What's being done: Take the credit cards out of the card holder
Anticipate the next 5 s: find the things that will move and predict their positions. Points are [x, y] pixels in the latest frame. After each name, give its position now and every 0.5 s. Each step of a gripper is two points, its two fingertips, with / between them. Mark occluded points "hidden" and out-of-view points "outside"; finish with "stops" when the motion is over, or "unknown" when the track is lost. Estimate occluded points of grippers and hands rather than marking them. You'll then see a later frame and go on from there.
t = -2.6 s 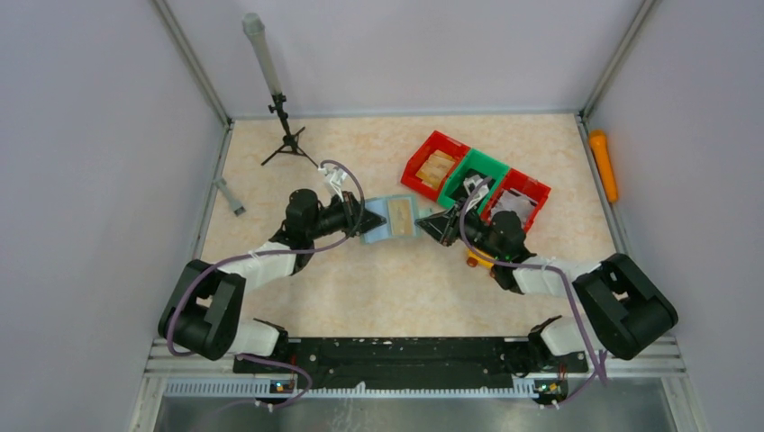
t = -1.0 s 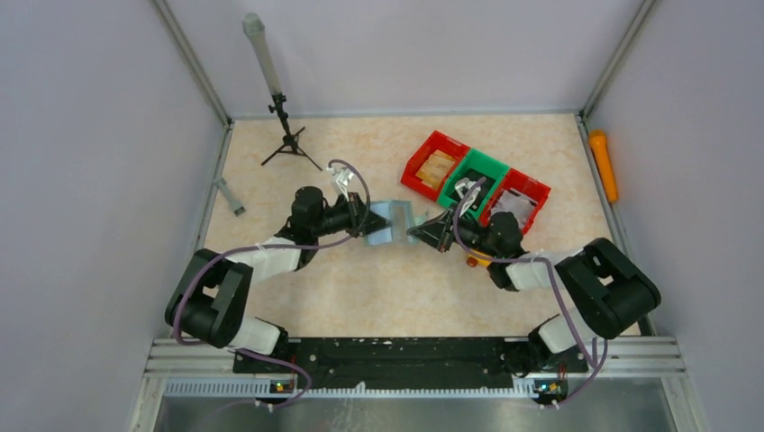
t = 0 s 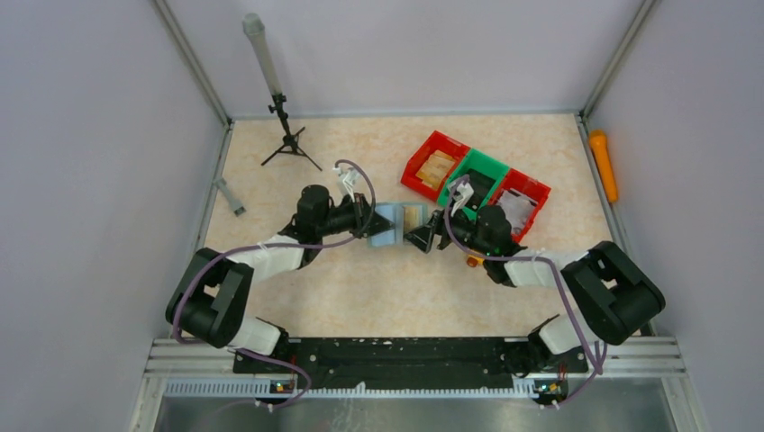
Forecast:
robot's right gripper: [403, 234]/[417, 224] [403, 233]/[412, 227] [412, 230]/[412, 230] [411, 231]/[412, 231] [410, 228]/[410, 227] [423, 220]/[438, 219] [415, 225]/[421, 221] [406, 231]/[412, 227] [404, 231]/[407, 228] [410, 228]/[410, 228] [413, 226]/[414, 224]

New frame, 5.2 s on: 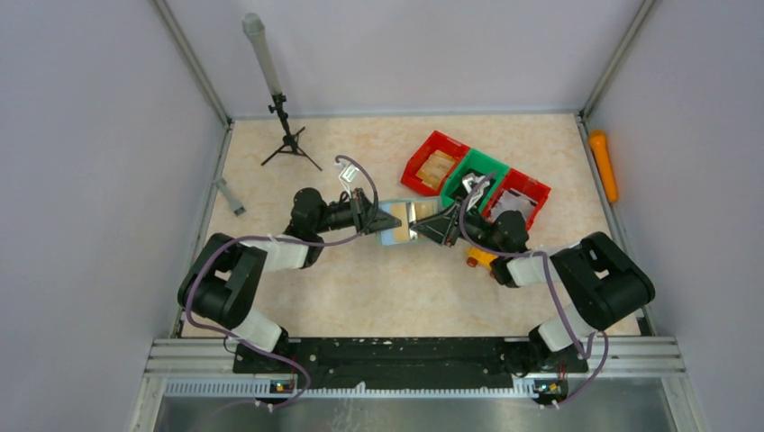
light blue card holder: [409, 221] [410, 221] [407, 221] [394, 221] [381, 221] [377, 224] [378, 225] stops
gold card with black stripe: [403, 222] [405, 222] [411, 219] [426, 203] [440, 188] [431, 169] [428, 174] [427, 175] hidden [434, 172] [434, 171]
gold credit card: [426, 217] [426, 218] [423, 217] [407, 218] [391, 218] [386, 223] [387, 224] [387, 224] [387, 223] [387, 223] [394, 220]
robot's left gripper: [401, 222]/[401, 222] [400, 221]/[400, 221] [401, 222]/[401, 222] [397, 221]/[397, 221] [374, 219]/[375, 219] [370, 224]/[371, 223] [370, 226]/[371, 225] [370, 226]/[371, 225] [370, 225]/[371, 224] stops
robot's right gripper: [413, 225]/[414, 223] [416, 223]/[416, 223] [416, 225]/[416, 223] [417, 222]/[417, 222] [441, 197]/[441, 197] [434, 166]/[434, 166] [433, 164]/[433, 164] [439, 163]/[439, 163] [438, 167]/[442, 160] [423, 166]/[441, 148] [412, 189]/[438, 176]

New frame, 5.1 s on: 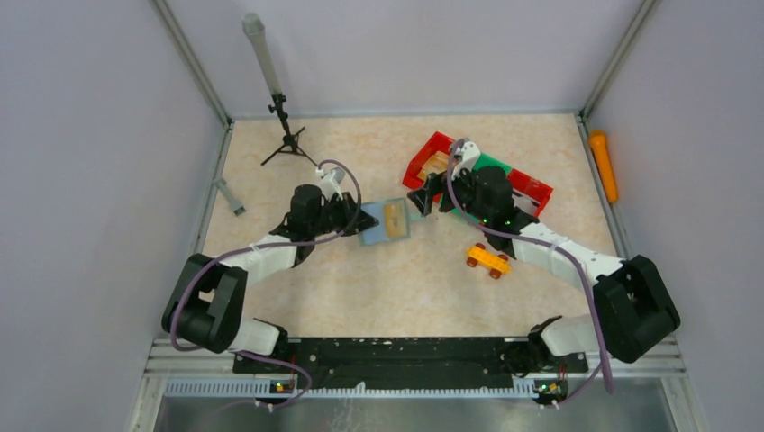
light blue card holder: [384, 222] [389, 218] [395, 215] [400, 218] [403, 220] [407, 220] [407, 221] [399, 223] stops
gold credit card: [395, 220] [401, 215] [408, 213] [414, 216] [418, 217] [421, 218] [419, 220] [413, 223] [410, 224] stops
robot's left gripper: [377, 221]/[378, 221] [382, 218]/[383, 218] [387, 217]/[387, 217] [393, 220]/[394, 220] [392, 219]/[394, 220] [371, 217]/[384, 219] [395, 225]/[398, 226] stops
robot's right gripper: [409, 194]/[434, 183] [414, 227]/[433, 218] [414, 227]/[433, 216] [418, 226]/[432, 216] [424, 223]/[424, 223] [428, 225]/[428, 225] [426, 225]/[426, 225] [420, 228]/[420, 228] [417, 230]/[417, 230] stops

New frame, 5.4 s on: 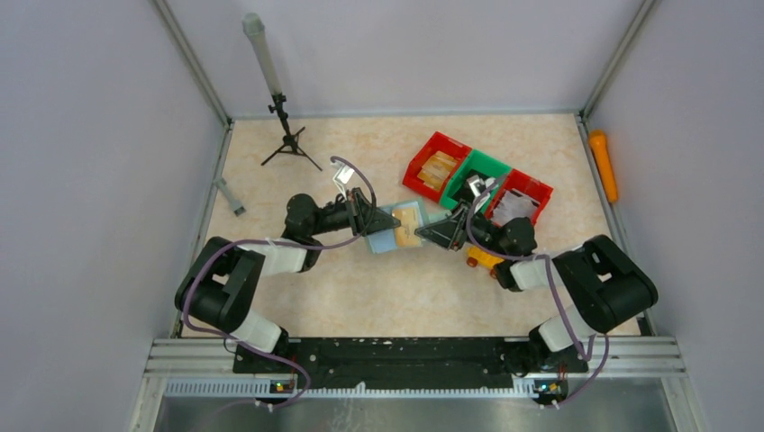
light blue card holder: [396, 227] [400, 225] [397, 225] [396, 227] [396, 229] [398, 227] [401, 224] [404, 222] [405, 221] [409, 218] [394, 229]
gold credit card: [406, 227] [406, 227] [404, 226] [405, 227] [407, 229] [409, 228] [406, 226] [403, 224] [402, 224] [388, 218] [371, 212]
robot's left gripper: [400, 222]/[400, 222] [398, 221]/[398, 221] [398, 220]/[398, 220] [401, 224]/[401, 224] [401, 225]/[401, 225] [401, 224]/[401, 224] [397, 222]/[397, 222] [397, 222]/[397, 222] [402, 224]/[402, 224] [386, 212]/[386, 212] [368, 209]/[368, 209]
robot's right gripper: [416, 230]/[417, 228] [422, 226]/[422, 226] [419, 231]/[420, 229] [419, 232]/[419, 232] [420, 232]/[420, 232] [421, 230]/[421, 230] [426, 227]/[426, 227] [428, 226]/[428, 226] [425, 230]/[425, 230] [435, 219]/[435, 219] [412, 228]/[412, 228]

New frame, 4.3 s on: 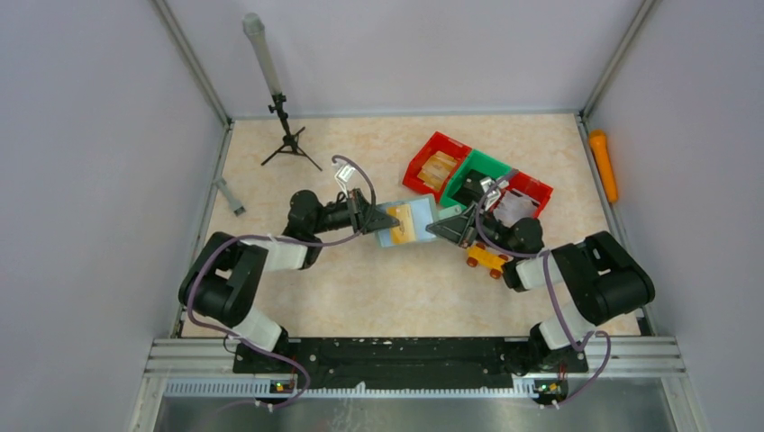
light blue card holder: [406, 221] [413, 215] [384, 241] [382, 252] stops
gold credit card: [401, 224] [373, 211] [372, 214] [380, 218] [395, 221] [400, 223] [405, 223] [405, 220] [408, 201] [407, 176] [429, 176]
robot's left gripper: [398, 220]/[398, 220] [371, 208]/[371, 208] [370, 211]/[370, 211] [375, 215]/[375, 215] [396, 219]/[396, 219] [400, 223]/[400, 223] [406, 225]/[406, 225] [393, 219]/[411, 224] [339, 206]/[369, 202] [330, 209]/[359, 203] [330, 212]/[360, 205]
robot's right gripper: [428, 226]/[428, 226] [429, 219]/[429, 219] [405, 238]/[410, 238] [410, 229]/[423, 223] [398, 240]/[415, 227] [392, 241]/[412, 227] [397, 237]/[410, 228] [398, 239]/[411, 230] [401, 226]/[414, 217] [402, 179]/[415, 167] [420, 160]/[432, 148]

